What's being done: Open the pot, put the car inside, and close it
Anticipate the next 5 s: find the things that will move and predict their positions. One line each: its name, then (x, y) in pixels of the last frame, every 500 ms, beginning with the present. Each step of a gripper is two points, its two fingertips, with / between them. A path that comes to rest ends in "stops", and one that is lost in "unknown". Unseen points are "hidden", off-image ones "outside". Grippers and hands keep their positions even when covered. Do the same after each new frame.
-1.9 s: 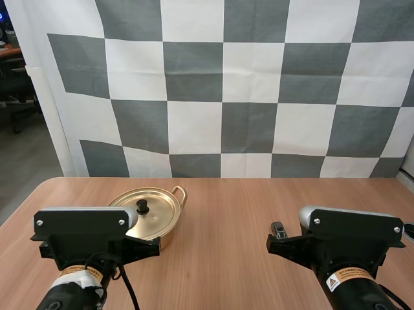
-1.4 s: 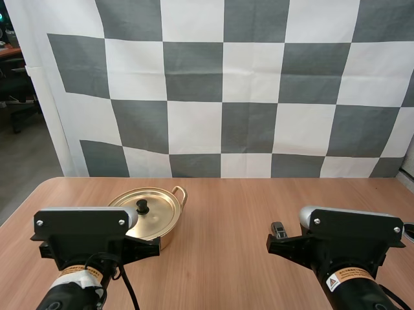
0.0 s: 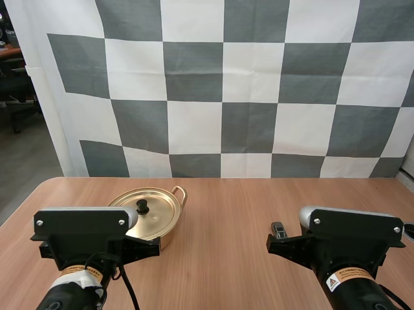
robot's left gripper: (119, 219)/(119, 219) (119, 219)/(119, 219) (119, 219)/(119, 219) (120, 219)/(120, 219) (120, 216)/(120, 216) (106, 149)/(106, 149) (65, 38)/(65, 38) (102, 27)/(102, 27) (129, 134)/(129, 134) (127, 192)/(128, 193) (107, 149)/(142, 163)
robot's right gripper: (307, 222)/(308, 222) (307, 222)/(308, 222) (307, 222)/(308, 222) (299, 221)/(299, 221) (297, 214)/(297, 214) (316, 169)/(317, 169) (354, 55)/(354, 55) (329, 32)/(329, 32) (319, 83)/(319, 83) (313, 145)/(313, 145) (312, 145)/(312, 145)

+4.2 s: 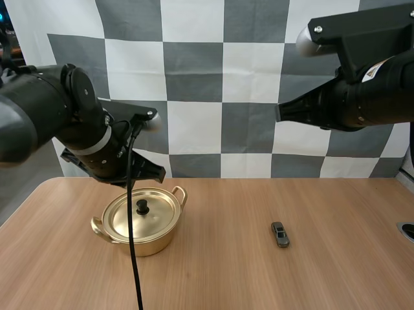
gold pot lid with black knob: (142, 214) (142, 214) (142, 214) (142, 214) (142, 214) (142, 214) (142, 214) (142, 214) (141, 205) (140, 190) (140, 176)
robot's left gripper: (130, 185)/(130, 185) (119, 181)/(133, 186) (107, 137)/(143, 149) (120, 154)/(152, 166) (124, 158)/(154, 169) (129, 187)/(157, 197) (132, 197)/(158, 208) (134, 201)/(159, 211) (135, 203)/(160, 213) (140, 206)/(151, 209) (141, 176)/(151, 179)
robot's right gripper: (315, 112)/(315, 112) (312, 145)/(313, 145) (312, 145)/(312, 145) (311, 145)/(311, 145) (310, 145)/(310, 145) stops

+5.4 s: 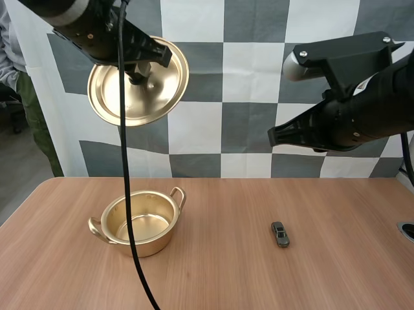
gold pot lid with black knob: (138, 81) (79, 24) (84, 54) (86, 54) (89, 54) (88, 54) (88, 54) (85, 54) (76, 53) (68, 52) (8, 52)
small gray toy car: (280, 234) (280, 234) (280, 234) (280, 234) (280, 234) (280, 234) (280, 234) (278, 225) (271, 202) (265, 180) (235, 134)
robot's left gripper: (132, 66)/(147, 71) outside (72, 25)/(97, 36) (75, 25)/(99, 35) (75, 25)/(100, 35) (75, 25)/(100, 35) (75, 25)/(99, 35) (75, 25)/(100, 35) (75, 25)/(99, 35) (71, 24)/(96, 35) outside/(15, 15)
robot's right gripper: (304, 139)/(304, 139) (287, 182)/(287, 182) (288, 191)/(289, 191) (266, 190)/(296, 184) (267, 198)/(296, 190) (269, 227)/(296, 221) (268, 226)/(295, 222) (267, 236)/(294, 231) (273, 235)/(288, 232) (265, 208)/(277, 207) (236, 133)/(247, 131)

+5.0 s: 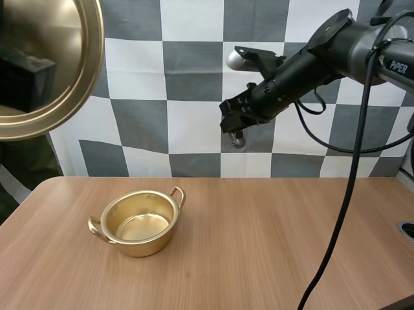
small gray toy car: (235, 134) (180, 178) (155, 214) (143, 200) (144, 218) (138, 227) (138, 224) (139, 223) (140, 226) stops
robot's left gripper: outside/(15, 15) outside stops
robot's right gripper: (236, 133)/(247, 131) (164, 176)/(174, 171) (141, 213)/(151, 206) (130, 200)/(139, 194) (133, 218)/(142, 212) (126, 228)/(135, 221) (125, 225)/(134, 217) (129, 227)/(137, 220) (130, 228)/(138, 221) (125, 237)/(142, 222) (112, 215)/(132, 201)

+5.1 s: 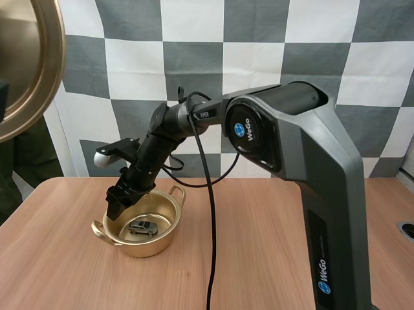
gold pot lid with black knob: (0, 52) (0, 52) (0, 92) (111, 160) (128, 186) (133, 203) (136, 208) (139, 214) stops
robot's left gripper: outside outside outside/(10, 93) (108, 145)/(123, 153) (128, 171)/(139, 177) (134, 193)/(144, 198) (139, 198)/(148, 203) (140, 205)/(150, 210) (140, 201)/(150, 206) (133, 195)/(157, 209) (126, 135)/(131, 136)
robot's right gripper: (112, 216)/(132, 202) (127, 215)/(144, 198) (160, 117)/(185, 103) (199, 51)/(233, 34) outside outside stops

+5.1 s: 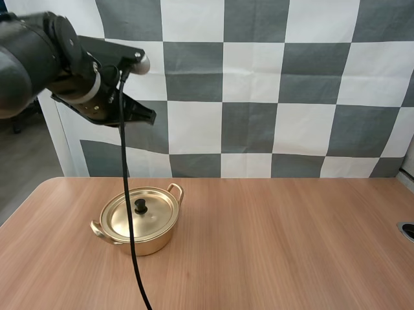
robot's left gripper: (122, 120)/(123, 121) (99, 69)/(99, 69) (76, 64)/(76, 64) (87, 97)/(87, 97) (109, 176)/(110, 176) (125, 220)/(125, 220) stops
robot's right gripper: outside (373, 18)/(374, 17) (350, 94)/(350, 94) (320, 145)/(320, 145) (295, 197)/(295, 197) (312, 177)/(312, 177) (308, 201)/(308, 201) (316, 219)/(317, 219) (306, 222)/(307, 222) (300, 221)/(300, 221) (300, 220)/(300, 220)

